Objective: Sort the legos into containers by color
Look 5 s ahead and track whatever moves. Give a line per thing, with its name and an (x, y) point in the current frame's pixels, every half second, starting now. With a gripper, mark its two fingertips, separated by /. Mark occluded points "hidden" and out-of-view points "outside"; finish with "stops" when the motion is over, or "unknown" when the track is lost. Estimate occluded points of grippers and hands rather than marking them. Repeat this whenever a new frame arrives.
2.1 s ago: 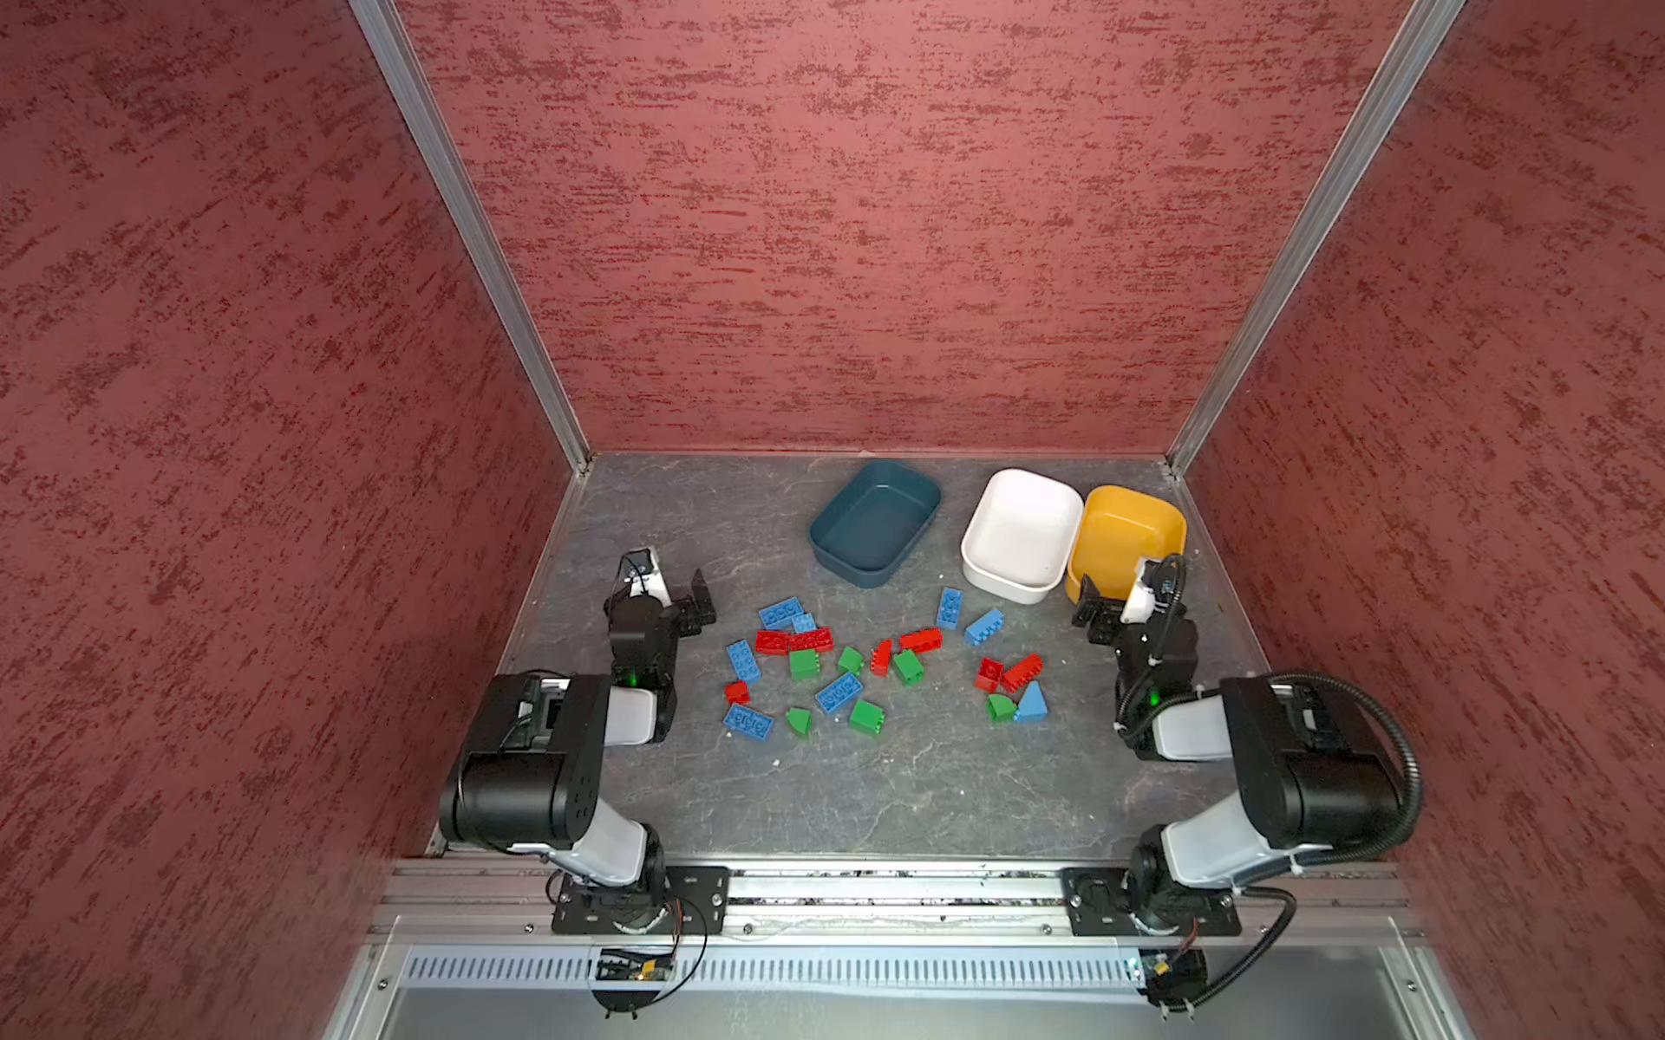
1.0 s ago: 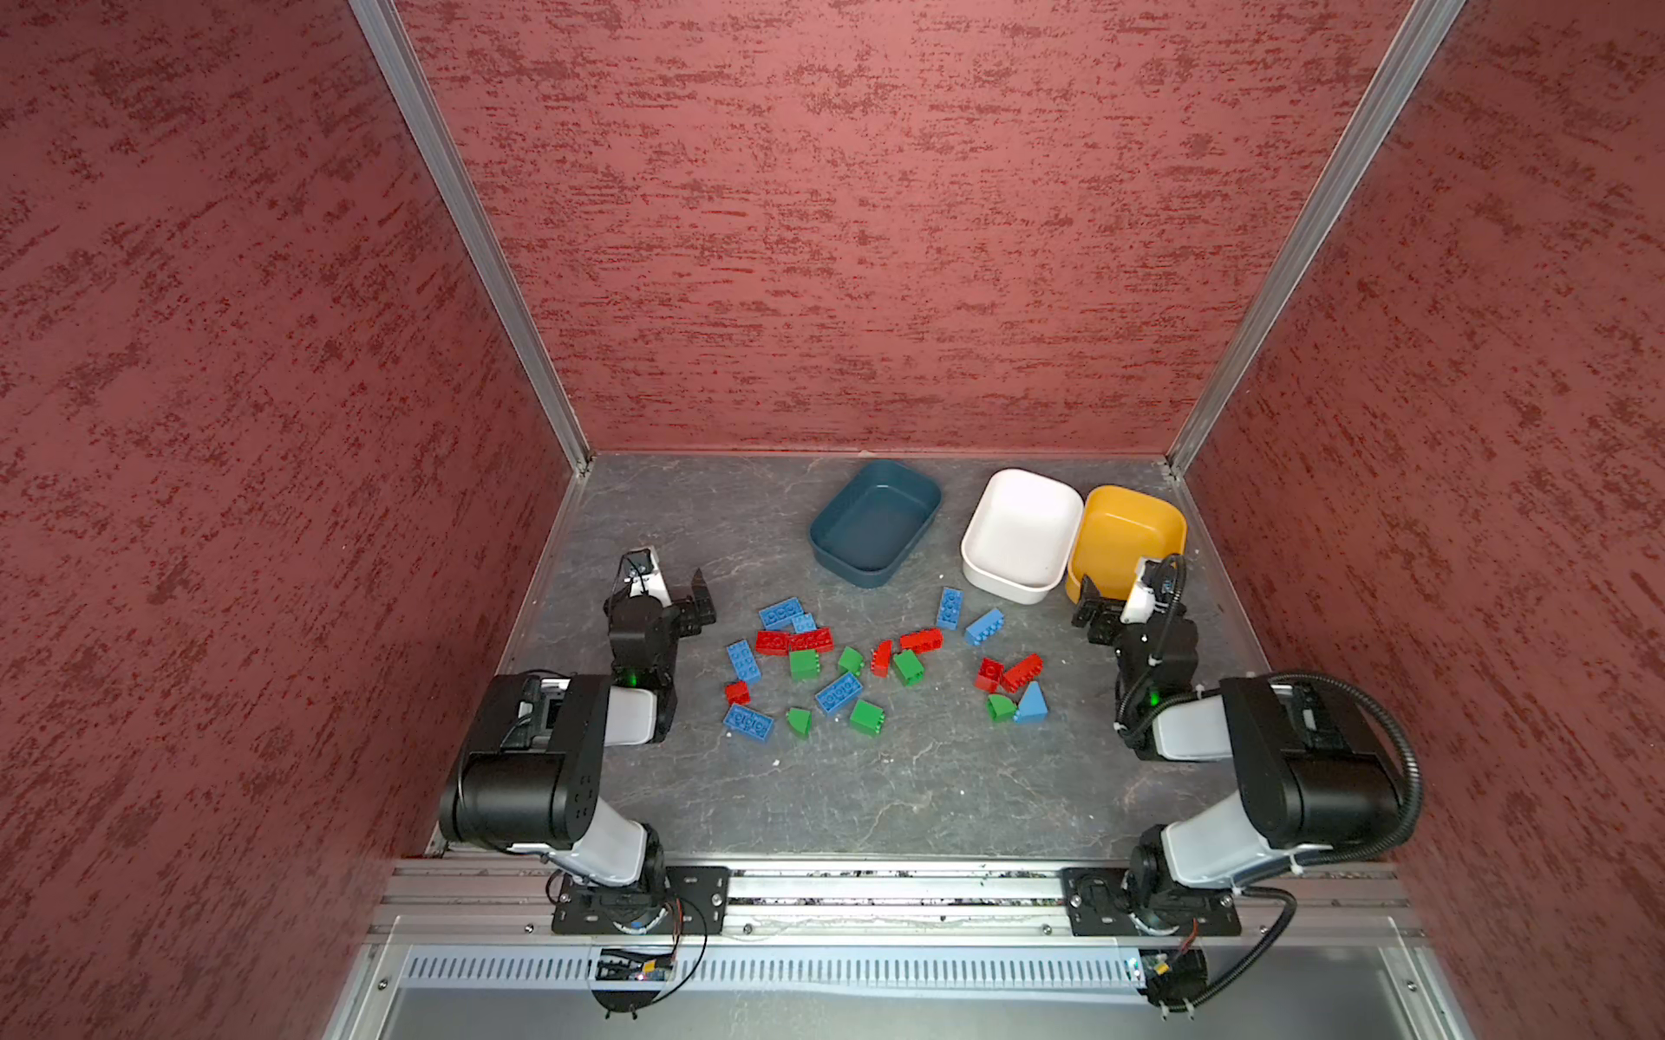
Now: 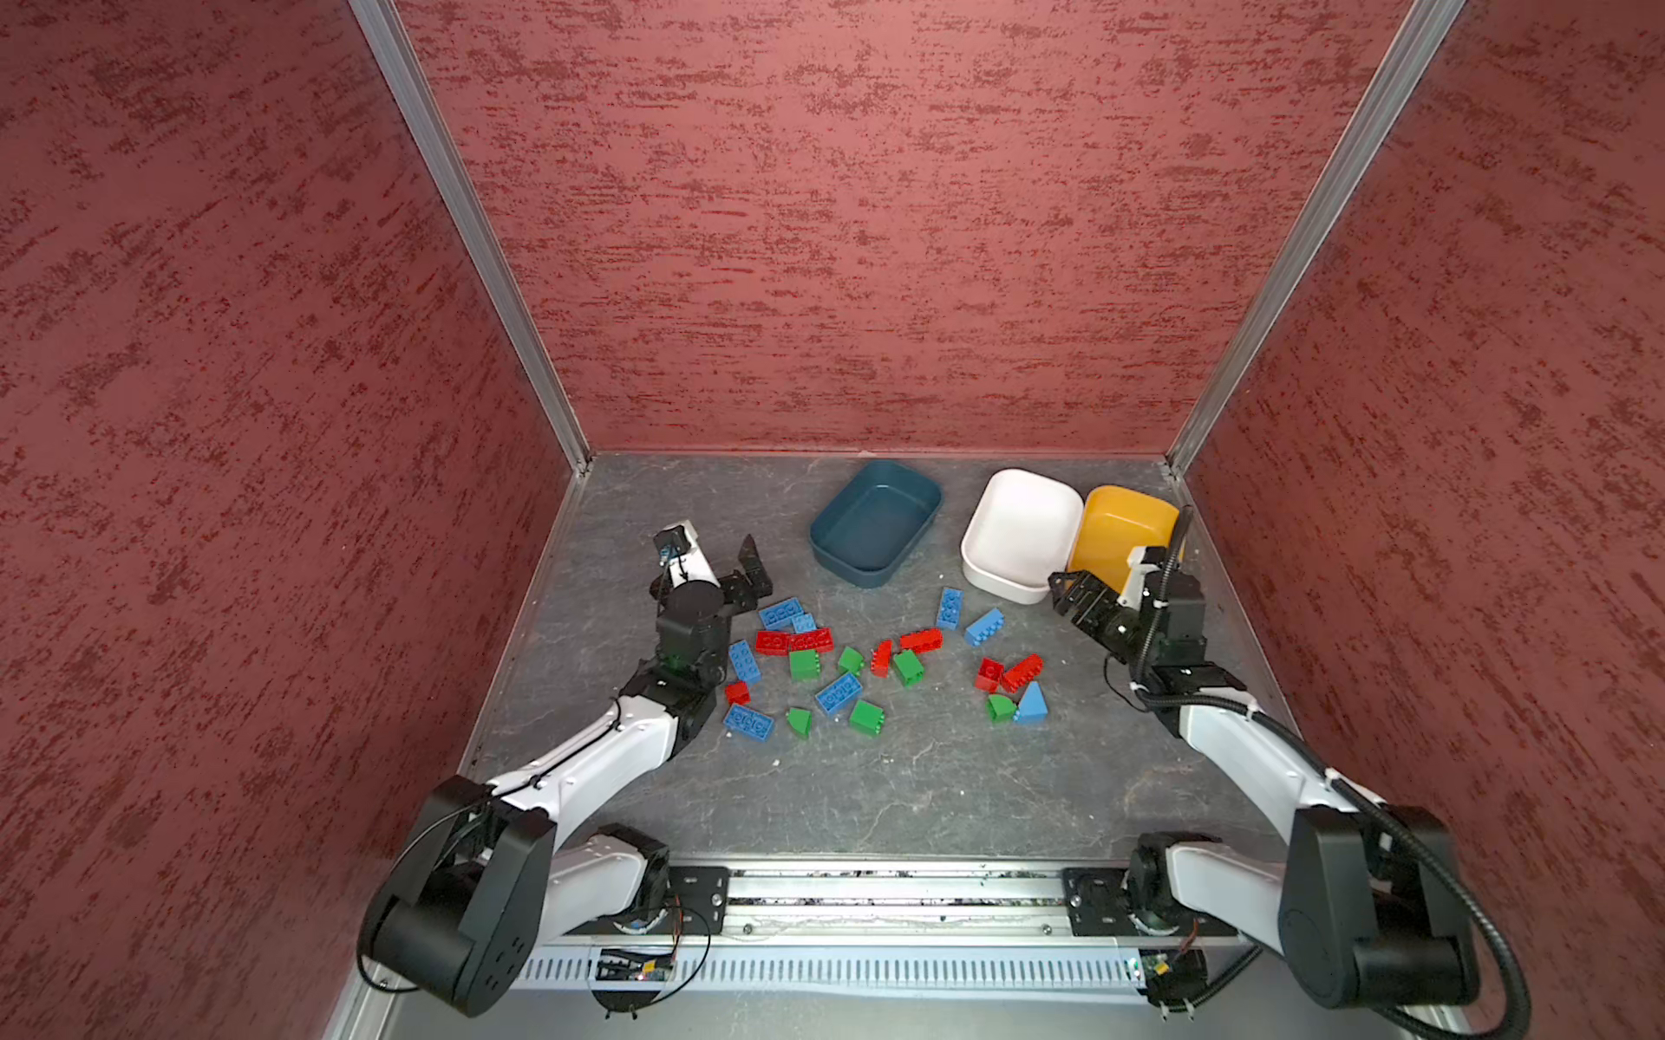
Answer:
blue rectangular brick: (983, 624) (984, 625) (986, 640) (1002, 630) (1067, 572) (1119, 564) stops
robot's left gripper: (688, 557)/(749, 539) (749, 547)/(808, 532) (755, 550)/(816, 536) (795, 548)/(857, 545) (831, 551)/(893, 558) (830, 555)/(892, 563) (832, 557)/(893, 564) (861, 566)/(919, 575) (907, 616)/(960, 638) stops
robot's right gripper: (1050, 577)/(1089, 606) (979, 600)/(1017, 620) (975, 617)/(1002, 628) (982, 629)/(995, 632) (1060, 553)/(1073, 558) (1117, 549)/(1130, 553) (1106, 547)/(1137, 559) (1065, 605)/(1101, 621) (1023, 696)/(1058, 710) (1005, 707)/(1039, 715) (1009, 693)/(1047, 697)

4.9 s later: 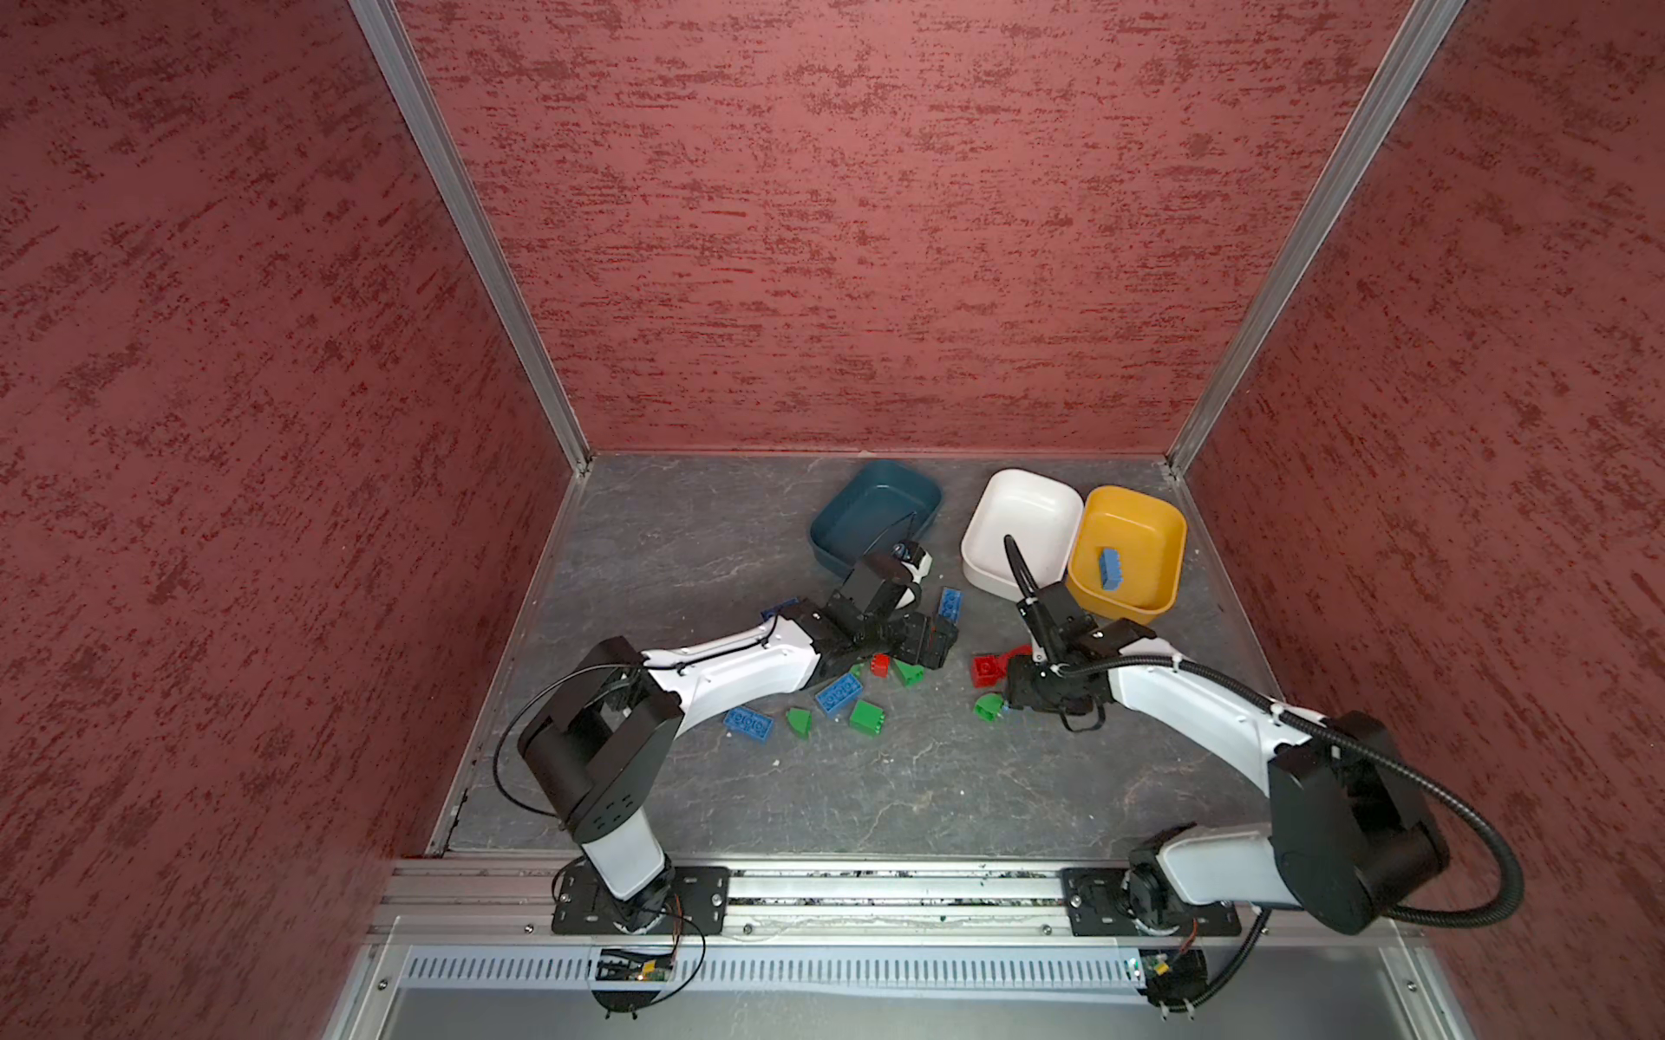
long red brick: (1017, 660) (1012, 658) (1012, 658) (1012, 658) (1012, 658) (1012, 658) (1012, 658) (1015, 667) (1020, 643) (1020, 592) (1020, 540)
robot's left gripper: (901, 616)/(956, 636) (910, 621)/(964, 648) (934, 650)/(983, 689) (923, 647)/(975, 680) (927, 645)/(980, 677) (922, 640)/(976, 669) (909, 628)/(964, 648) (909, 629)/(964, 647) (905, 630)/(961, 648) (894, 633)/(952, 649) (900, 665)/(942, 677)
robot's right gripper: (1008, 695)/(1045, 699) (1005, 705)/(1038, 708) (1005, 693)/(1029, 695) (1062, 622)/(1085, 629) (1107, 567)/(1129, 576) (1086, 554)/(1120, 567) (1019, 623)/(1057, 642) (1002, 656)/(1035, 671) (1016, 660)/(1030, 664) (1008, 586)/(1021, 590) (1017, 502)/(1030, 504)

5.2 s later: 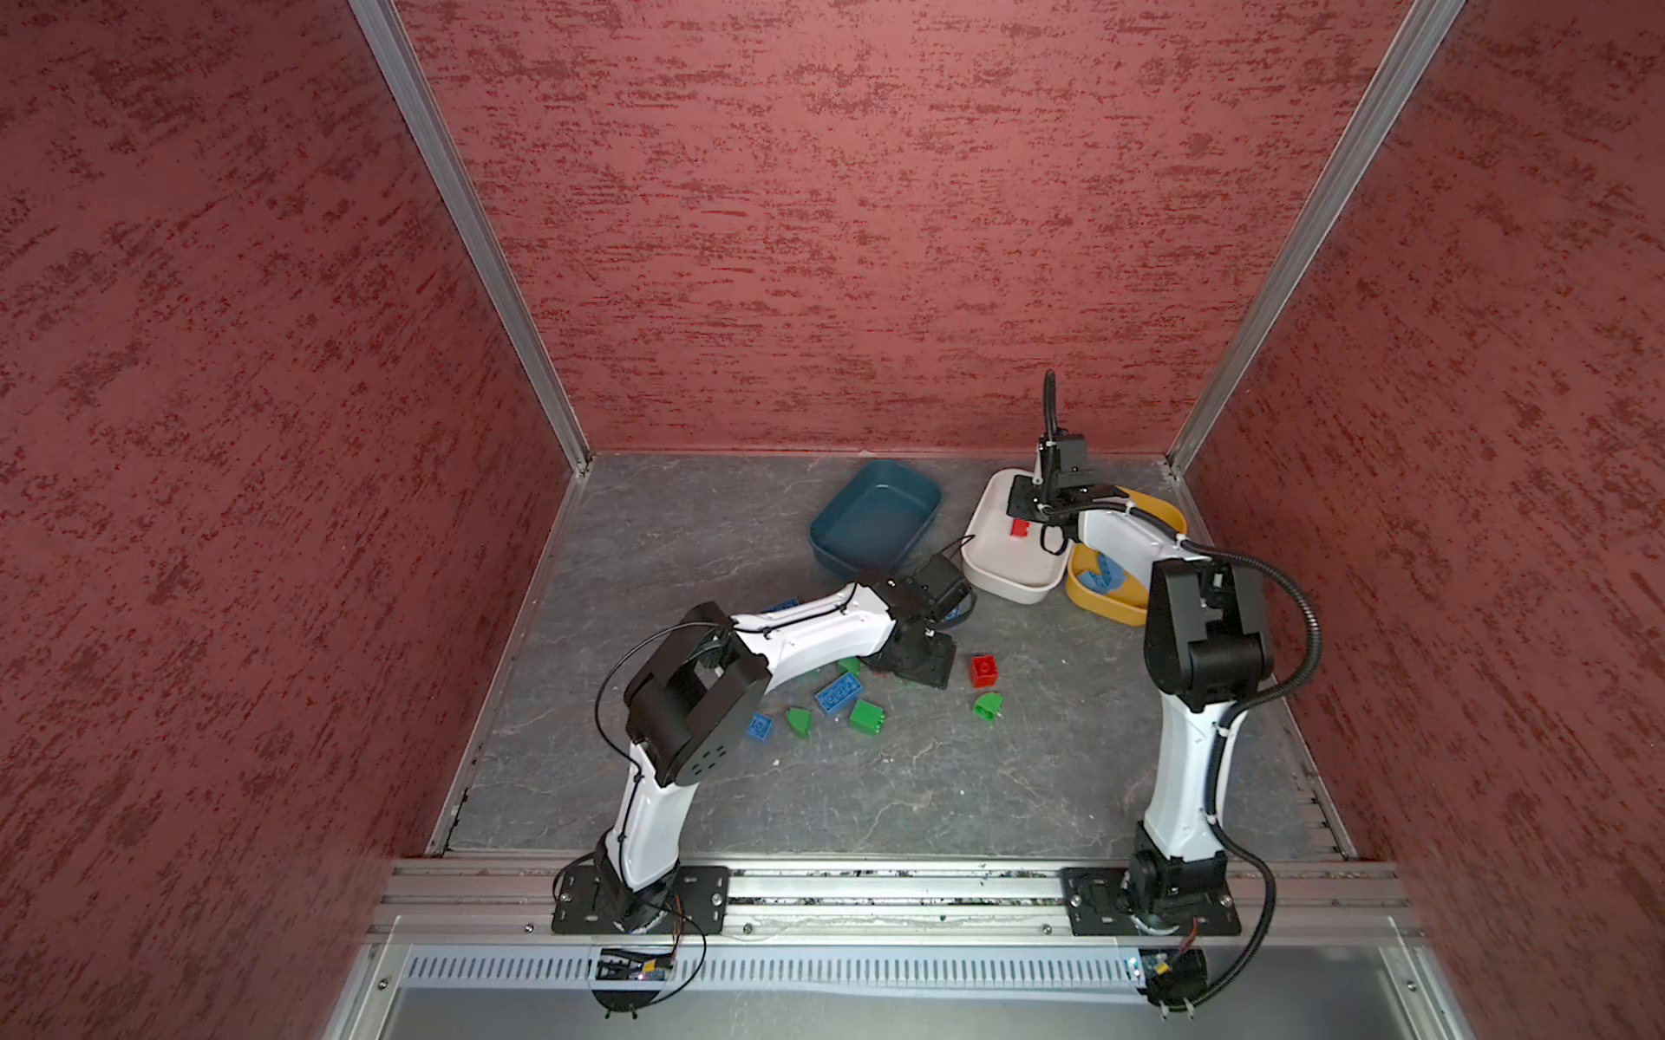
robot's left gripper: (902, 666)/(942, 678) (887, 673)/(924, 684) (897, 662)/(928, 671) (894, 661)/(921, 669) (877, 546)/(904, 547) (868, 490)/(895, 488) (865, 503)/(920, 505) (928, 587)/(984, 614) (969, 679)/(1005, 706) (980, 697)/(1001, 715) (948, 694)/(965, 706)
robot's right gripper: (1013, 494)/(1039, 499) (1005, 502)/(1059, 513) (1017, 522)/(1071, 537) (1003, 518)/(1051, 536) (1002, 506)/(1046, 527) (1007, 512)/(1052, 533) (1003, 540)/(1048, 561) (1033, 592)/(1078, 623) (1053, 597)/(1097, 636) (1053, 598)/(1098, 636) (1029, 601)/(1075, 632)

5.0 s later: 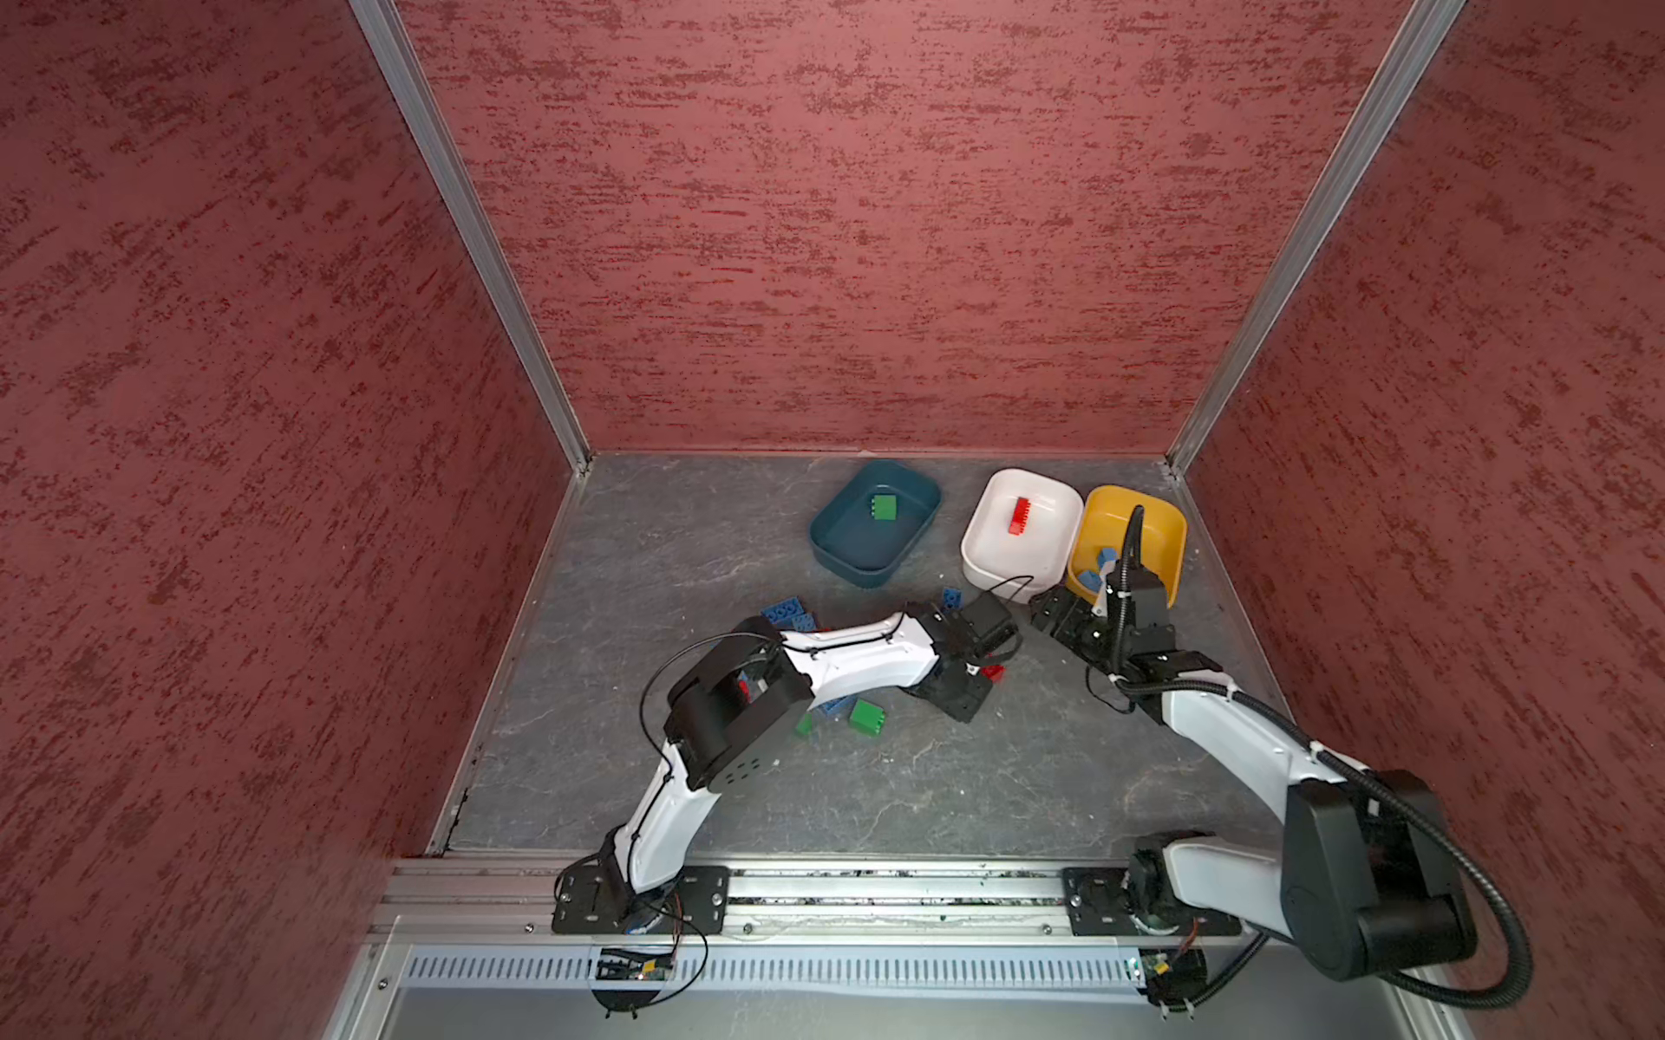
small red brick: (989, 668) (989, 668) (989, 668) hidden hidden hidden hidden (1020, 528) (1015, 532) (1009, 538) hidden
robot's left gripper: (948, 694)/(965, 706) (918, 635)/(936, 641) (879, 531)/(897, 532) (862, 503)/(885, 503) (850, 506)/(903, 506) (854, 494)/(909, 494) (857, 496)/(911, 495) (854, 505)/(908, 503) (852, 530)/(906, 530) (843, 521)/(899, 521) (827, 517)/(884, 516)
robot's right gripper: (1029, 601)/(1075, 632) (981, 621)/(1030, 640) (961, 651)/(1012, 661) (955, 669)/(999, 672) (958, 678)/(991, 676) (971, 675)/(992, 672) (977, 629)/(996, 628) (1025, 540)/(1042, 542) (1014, 521)/(1045, 524) (997, 516)/(1038, 521) (940, 580)/(979, 593)

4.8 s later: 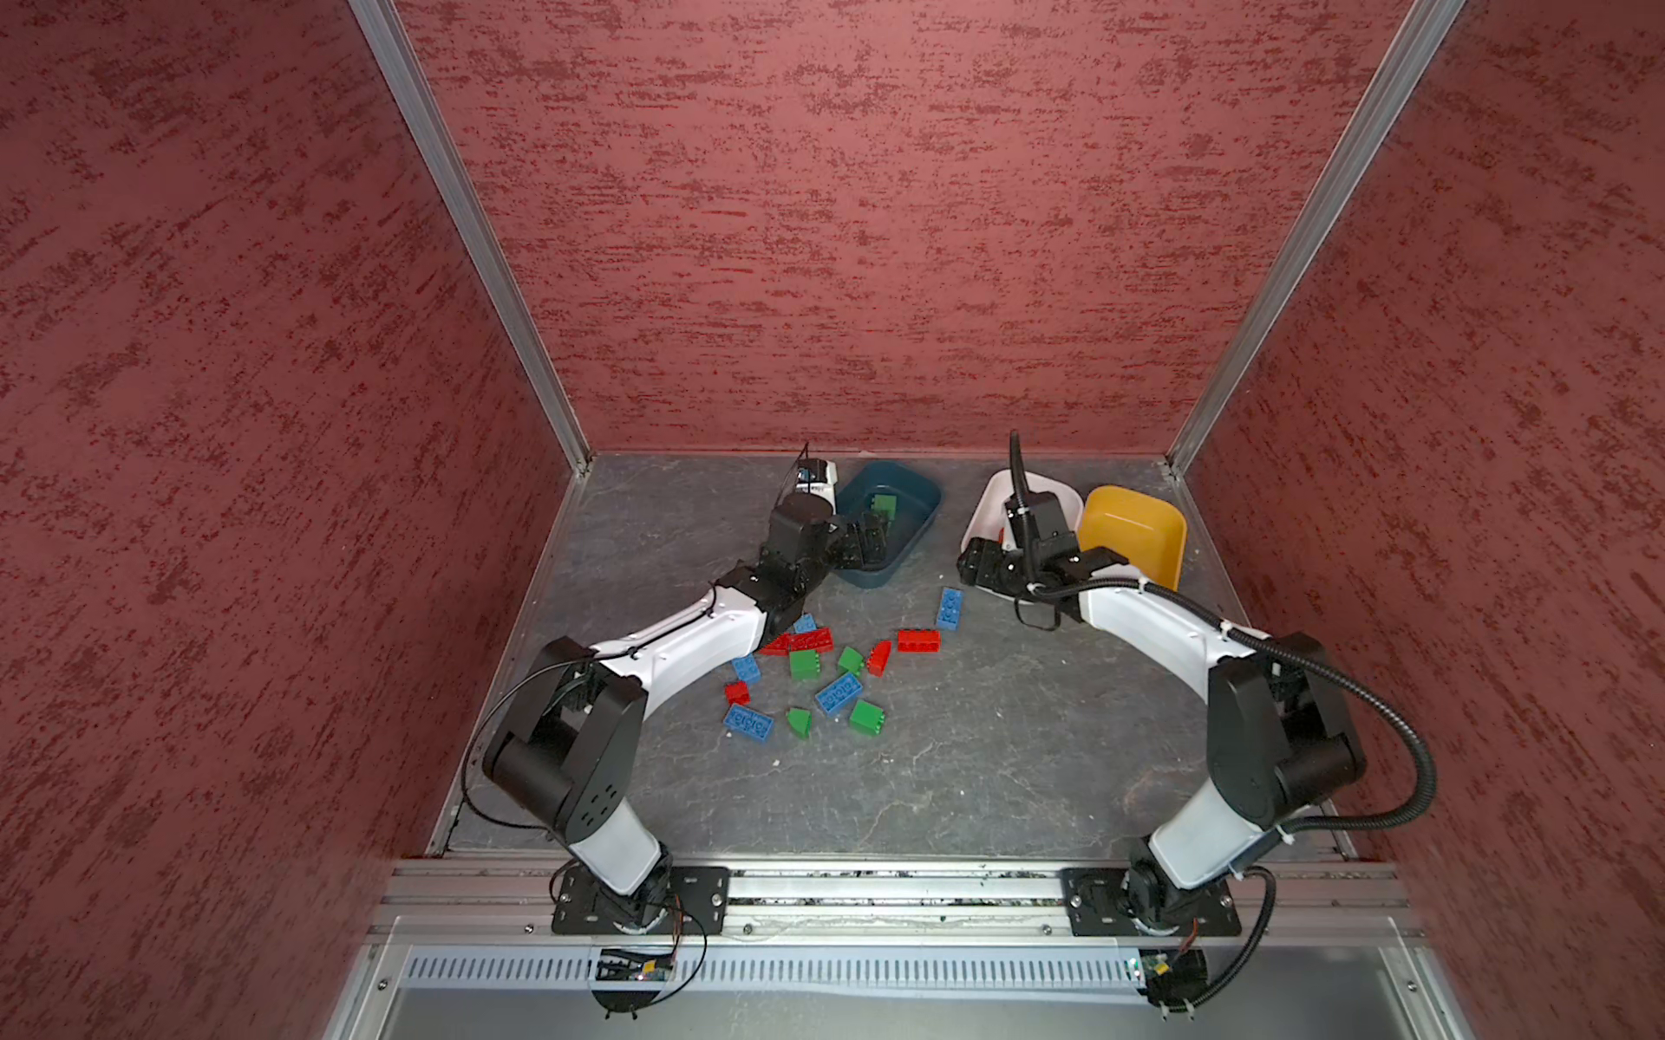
blue rectangular brick: (950, 608) (950, 608) hidden hidden hidden hidden hidden (1095, 556) stops
robot's left gripper: (829, 518)/(886, 516) (811, 517)/(870, 511) (780, 523)/(840, 509) (795, 532)/(855, 524) (827, 528)/(886, 524) (843, 526)/(901, 525) (839, 558)/(896, 559) (800, 617)/(860, 610) (785, 640)/(846, 631) (786, 647)/(837, 645) (791, 652)/(835, 648)
robot's right gripper: (960, 562)/(1000, 573) (934, 589)/(976, 602) (931, 603)/(961, 609) (940, 619)/(958, 620) (975, 603)/(994, 605) (1076, 577)/(1090, 588) (1105, 539)/(1119, 550) (1087, 526)/(1108, 541) (1088, 508)/(1128, 538) stops

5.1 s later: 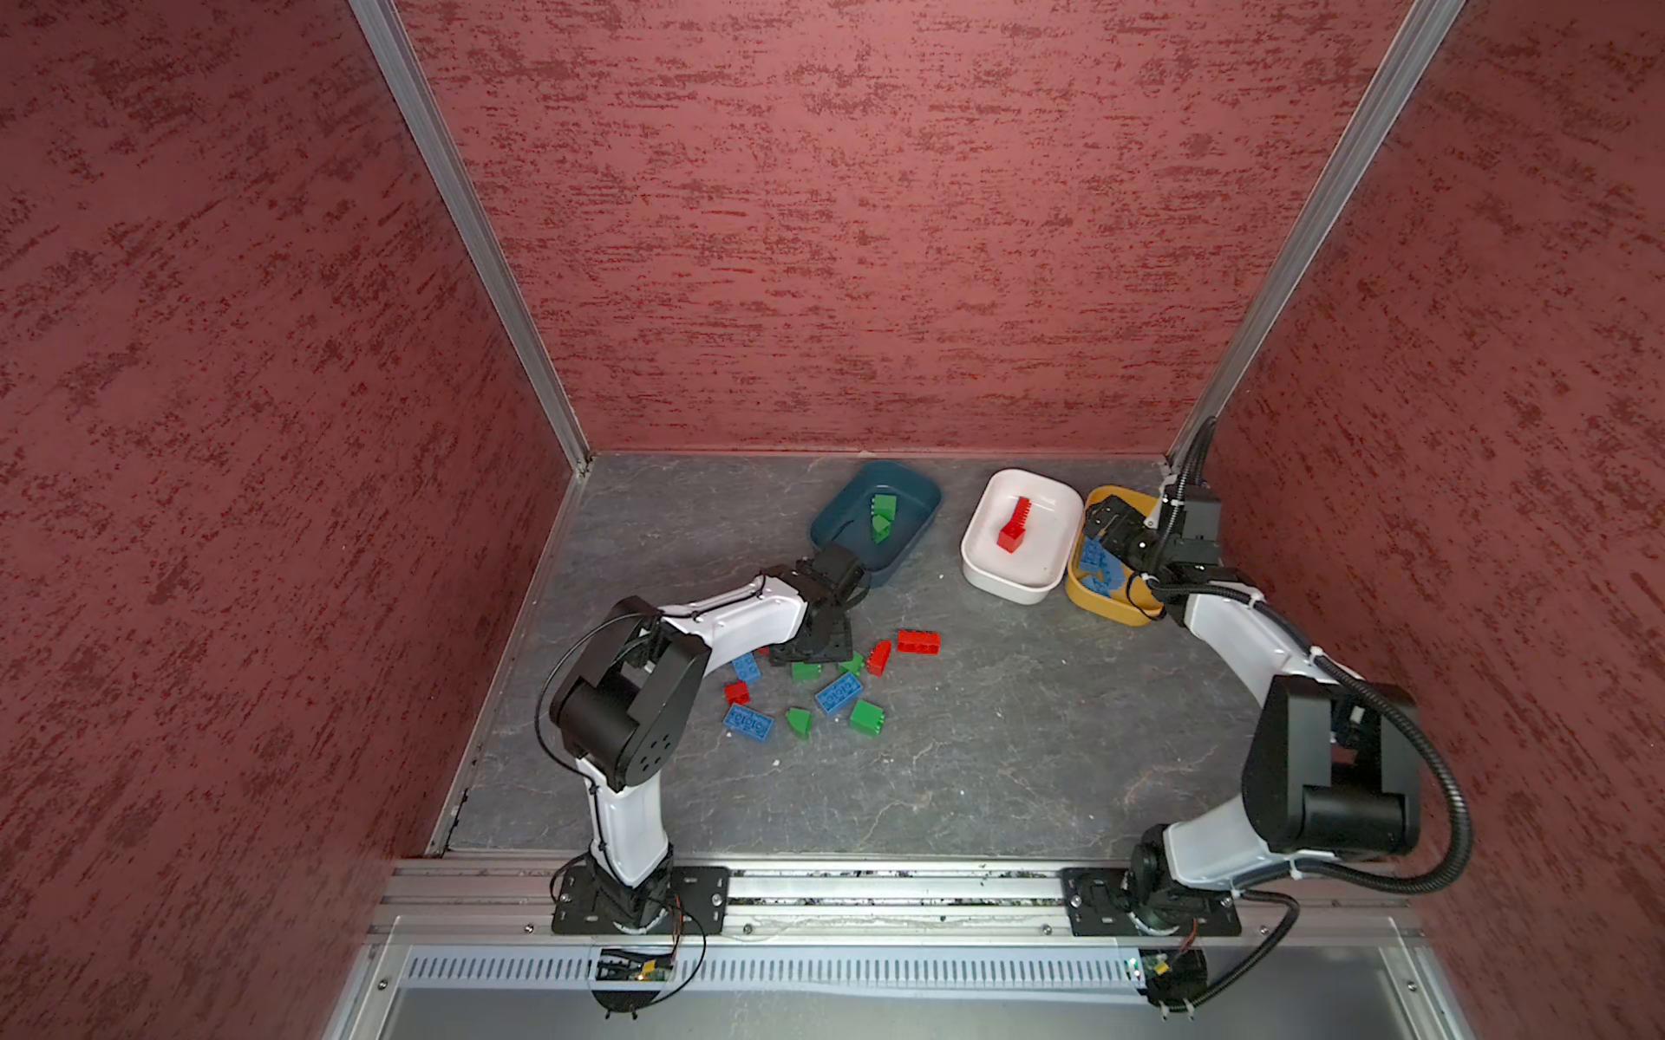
robot's left gripper: (790, 653)/(836, 650) (801, 646)/(839, 643) (881, 586)/(921, 587) (979, 535)/(1015, 537) (958, 544)/(1013, 544) (857, 596)/(915, 596) (802, 660)/(849, 651) (789, 667)/(833, 647) (806, 674)/(828, 662) (817, 653)/(835, 645) (859, 541)/(878, 535)
robot's right gripper: (1092, 509)/(1138, 543) (1078, 513)/(1122, 544) (1079, 513)/(1123, 544) (1093, 523)/(1140, 556) (1051, 535)/(1098, 561) (997, 545)/(1046, 559) (953, 544)/(1005, 545) (946, 548)/(1000, 544) (940, 548)/(994, 542) (947, 543)/(1004, 538) (971, 536)/(1030, 537)

